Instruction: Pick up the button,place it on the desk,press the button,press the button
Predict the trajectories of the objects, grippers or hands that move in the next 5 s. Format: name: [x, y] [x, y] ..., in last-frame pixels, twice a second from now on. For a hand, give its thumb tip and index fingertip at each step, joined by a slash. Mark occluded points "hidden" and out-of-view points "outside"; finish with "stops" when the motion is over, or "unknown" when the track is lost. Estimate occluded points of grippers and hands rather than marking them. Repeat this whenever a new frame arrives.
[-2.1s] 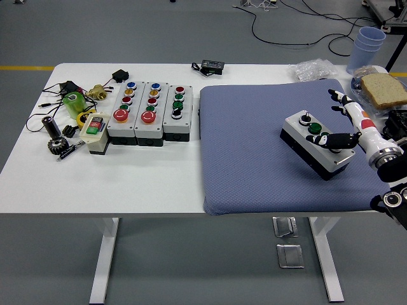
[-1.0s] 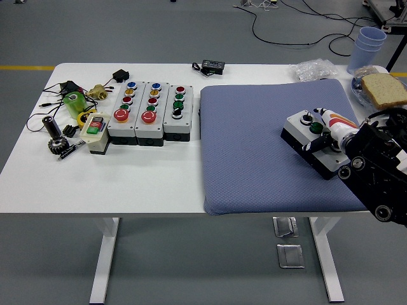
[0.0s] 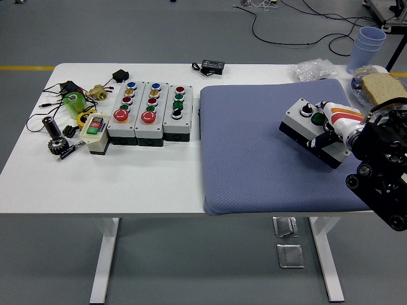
grey four-button control box: [316, 133] [281, 139] [271, 151] [268, 156] [267, 156] [267, 156] [267, 156] [267, 157] [267, 157] [263, 157] [263, 156]
five-fingered robot hand: [308, 145]/[316, 105] [278, 155]/[267, 113] [269, 168]/[252, 127] [266, 172]/[250, 129] [249, 163]/[242, 113] [264, 135]/[269, 94] [287, 143]/[289, 124] [291, 159]/[293, 141] [290, 167]/[292, 147] [284, 167]/[288, 146] [269, 165]/[270, 144]

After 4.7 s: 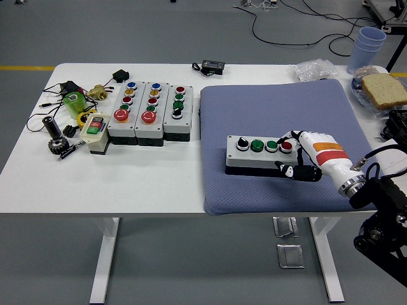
five-fingered robot hand: [276, 163]/[277, 142] [264, 166]/[265, 145] [267, 168]/[270, 145] [272, 166]/[276, 143] [282, 149]/[287, 132] [332, 136]/[331, 116] [348, 134]/[345, 128] [353, 134]/[348, 133] [352, 133]/[347, 133] stops

